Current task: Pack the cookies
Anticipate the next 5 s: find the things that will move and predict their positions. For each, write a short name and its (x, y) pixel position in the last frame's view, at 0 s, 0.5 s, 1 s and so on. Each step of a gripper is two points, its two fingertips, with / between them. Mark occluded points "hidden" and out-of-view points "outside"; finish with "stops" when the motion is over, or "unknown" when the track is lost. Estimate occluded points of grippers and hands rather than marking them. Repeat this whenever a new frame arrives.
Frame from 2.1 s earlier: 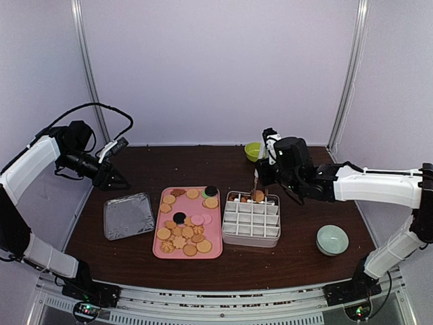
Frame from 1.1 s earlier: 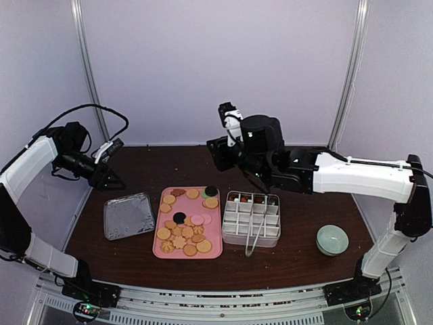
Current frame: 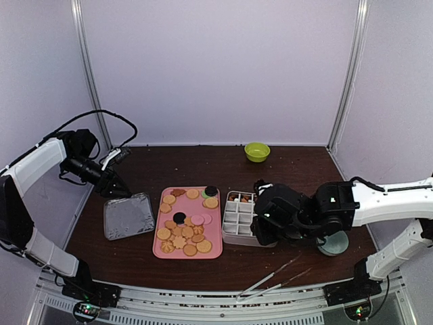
white-handled metal tongs: (271, 280) (274, 286) (275, 288) (275, 288) (275, 288) (274, 289) (273, 286) (248, 246) (201, 174) (174, 152) (168, 148)
robot's left gripper: (128, 189)/(131, 196) (132, 191)/(134, 199) (132, 192)/(134, 200) (131, 193)/(133, 201) (130, 192)/(132, 200) (129, 192)/(131, 200) (128, 191)/(131, 198) (128, 183)/(131, 191) (143, 175)/(141, 184) (159, 173)/(153, 179) (157, 181)/(154, 183)
robot's right gripper: (252, 229)/(264, 225) (268, 268)/(278, 262) (265, 279)/(271, 269) (266, 289)/(270, 279) (264, 291)/(266, 283) (262, 289)/(262, 286) (262, 285)/(262, 285) (245, 240)/(245, 240) (201, 150)/(201, 150) (180, 138)/(181, 138) (178, 133)/(178, 133)

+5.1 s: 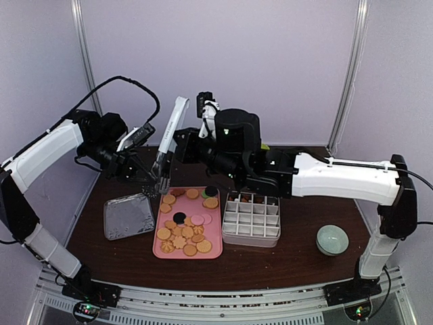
white-handled metal tongs: (167, 147) (165, 147) (165, 149) (165, 151) (165, 156) (164, 160) (165, 164) (169, 169) (179, 168) (176, 174) (172, 181)
robot's left gripper: (156, 182)/(155, 183) (153, 181)/(153, 181) (154, 183)/(154, 183) (154, 185)/(154, 185) (153, 189)/(153, 189) (150, 192)/(150, 192) (149, 195)/(149, 195) (149, 194)/(146, 198) (132, 173)/(136, 188) (110, 177)/(120, 188) (106, 181)/(117, 190)
robot's right gripper: (177, 133)/(177, 133) (181, 140)/(202, 142) (173, 134)/(187, 133) (161, 144)/(170, 142) (171, 137)/(176, 137) (166, 143)/(170, 143) (165, 148)/(168, 148) (167, 155)/(169, 154) (178, 161)/(184, 158) (166, 171)/(173, 167) (166, 174)/(175, 170)

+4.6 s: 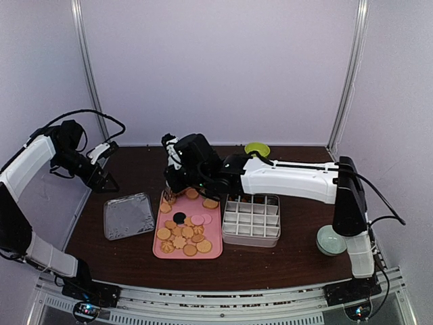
white-handled metal tongs: (173, 177) (172, 182) (171, 183) (170, 181) (170, 180) (173, 183) (183, 187) (171, 177) (165, 183) (166, 191) (167, 191)
robot's right gripper: (166, 173)/(173, 170) (166, 176)/(175, 172) (163, 178)/(173, 174) (165, 177)/(174, 173) (163, 172)/(172, 169) (160, 176)/(169, 173) (177, 184)/(185, 181) (166, 172)/(175, 168) (157, 184)/(166, 180) (156, 186)/(168, 180) (159, 185)/(170, 179)

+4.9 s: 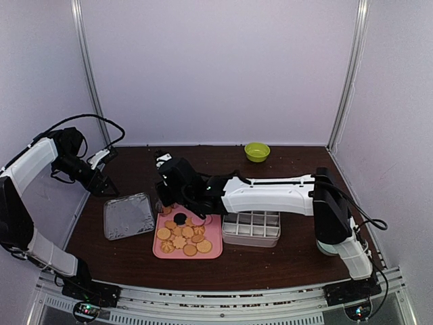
white-handled metal tongs: (166, 191) (171, 192) (178, 174) (242, 165) (275, 181) (278, 185) (275, 192) (272, 208) (274, 253) hidden hidden
tan flower-shaped cookie: (166, 209) (170, 210) (174, 193) (233, 183) (269, 198) (272, 202) (272, 202) (272, 202) hidden hidden (272, 202)
robot's left gripper: (108, 187)/(118, 194) (109, 186)/(118, 194) (109, 187)/(118, 194) (110, 187)/(119, 194) (111, 188)/(120, 194) (111, 188)/(120, 194) (111, 188)/(120, 194) (111, 188)/(120, 194) (113, 189)/(120, 195) (120, 194)/(125, 201) (119, 194)/(124, 200)
robot's right gripper: (159, 185)/(171, 179) (163, 185)/(172, 181) (173, 164)/(182, 160) (252, 160)/(262, 157) (271, 169)/(281, 167) (274, 175)/(284, 172) (270, 173)/(283, 170) (245, 153)/(255, 150) (245, 176)/(255, 173) (257, 240)/(267, 230) (263, 281)/(264, 267)

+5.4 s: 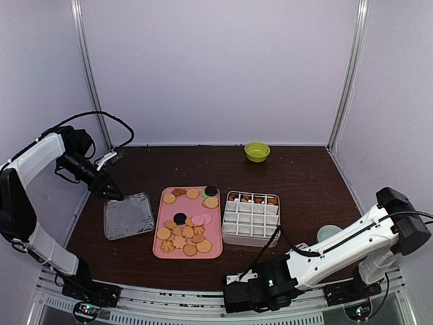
white-handled metal tongs: (274, 265) (274, 265) (269, 268) (236, 215) (182, 162) (163, 154) (155, 147) (155, 150) (155, 154) (154, 157) (156, 160)
robot's left gripper: (119, 192)/(123, 199) (118, 191)/(122, 198) (118, 191)/(122, 198) (121, 186)/(124, 194) (140, 177)/(135, 185) (148, 184)/(142, 188) (144, 189)/(144, 189) (145, 190)/(145, 191) (143, 194)/(143, 194) (142, 196)/(142, 196) (141, 199)/(141, 199)
robot's right gripper: (261, 279)/(261, 267) (258, 271)/(258, 265) (257, 262)/(257, 262) (230, 199)/(231, 199) (187, 139)/(187, 139) (169, 131)/(169, 131) (162, 136)/(179, 139) (162, 135)/(174, 138) (157, 139)/(167, 141) (152, 143)/(158, 145) (161, 140)/(165, 144)

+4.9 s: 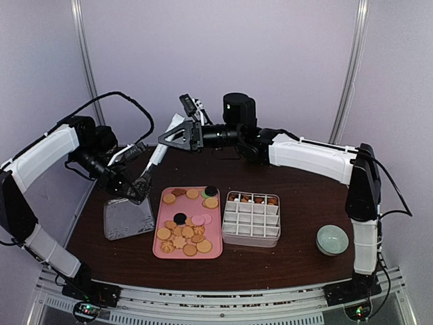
white-handled metal tongs: (156, 160) (155, 161) (155, 162) (155, 161) (158, 165) (162, 178) (166, 182) (161, 190) (163, 197) (161, 204) (163, 207)
robot's left gripper: (141, 198)/(141, 198) (140, 200)/(140, 200) (140, 201)/(140, 201) (140, 201)/(140, 201) (139, 203)/(139, 203) (144, 194)/(142, 199) (126, 183)/(131, 196) (112, 186)/(120, 196) (108, 184)/(117, 194) stops
robot's right gripper: (161, 139)/(165, 143) (156, 148)/(159, 152) (158, 149)/(161, 152) (153, 145)/(158, 148) (158, 153)/(161, 154) (160, 168)/(165, 168) (167, 178)/(175, 175) (154, 184)/(162, 179) (152, 194)/(161, 188) (153, 201)/(161, 194) (157, 201)/(164, 196)

